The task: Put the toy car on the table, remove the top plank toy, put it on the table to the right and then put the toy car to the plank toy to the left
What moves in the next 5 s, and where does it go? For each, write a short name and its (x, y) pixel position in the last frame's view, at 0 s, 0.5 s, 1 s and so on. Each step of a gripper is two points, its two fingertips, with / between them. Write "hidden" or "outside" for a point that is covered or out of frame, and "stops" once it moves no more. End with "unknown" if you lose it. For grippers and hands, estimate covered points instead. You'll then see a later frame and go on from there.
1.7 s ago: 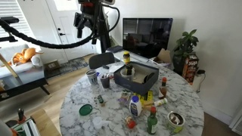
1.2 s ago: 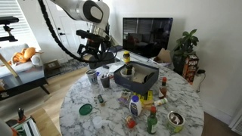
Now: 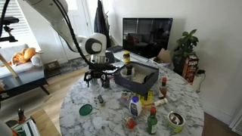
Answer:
dark green toy car: (100, 99) (100, 99) (100, 99) (100, 99) (100, 99) (100, 99) (101, 96) (107, 93) (112, 92) (114, 94) (115, 96)
small wooden plank: (101, 101) (101, 101) (101, 101) (101, 101) (101, 101) (101, 101) (97, 101) stops
gripper: (102, 87)/(89, 87) (104, 93)/(92, 96) (104, 93)/(92, 96) (105, 94)/(93, 97) (106, 95)/(94, 99) (104, 98)/(98, 100) (103, 98)/(100, 99) (108, 94)/(104, 95) (116, 94)/(112, 95) (117, 96)/(114, 97) (119, 92)/(109, 93)

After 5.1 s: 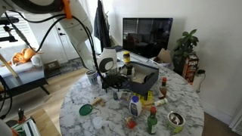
small wooden plank: (96, 101) (96, 101) (96, 101) (96, 101) (96, 101) (96, 102) (96, 102) (97, 100) (100, 100) (105, 103) (110, 106)
gripper: (118, 91)/(108, 93) (108, 95)/(97, 93) (104, 101)/(94, 96) (102, 103)/(93, 97) (99, 104)/(92, 98) (97, 104)/(93, 100) (96, 104)/(94, 101) (98, 102)/(96, 100) (103, 103)/(99, 102) (111, 105)/(106, 106) (112, 107)/(108, 107)

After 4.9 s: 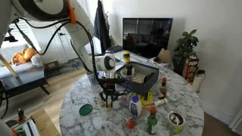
dark green toy car: (115, 96) (115, 96) (115, 96) (115, 96) (115, 96) (116, 95) (111, 93) (104, 96) (102, 98) stops
gripper: (112, 107)/(108, 107) (117, 103)/(108, 104) (121, 94)/(110, 96) (121, 94)/(111, 96) (119, 96)/(113, 97) (118, 96)/(115, 97) (114, 94)/(111, 95) (106, 97)/(102, 98) (103, 100)/(100, 101) stops

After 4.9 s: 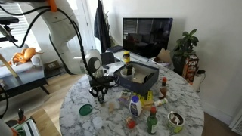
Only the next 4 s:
gripper: (103, 100)/(100, 101) (103, 100)/(99, 101) (103, 100)/(100, 101) (103, 100)/(100, 101) (103, 100)/(100, 101) (106, 98)/(96, 101) (109, 93)/(97, 95) (109, 78)/(97, 77) (105, 73)/(94, 70)

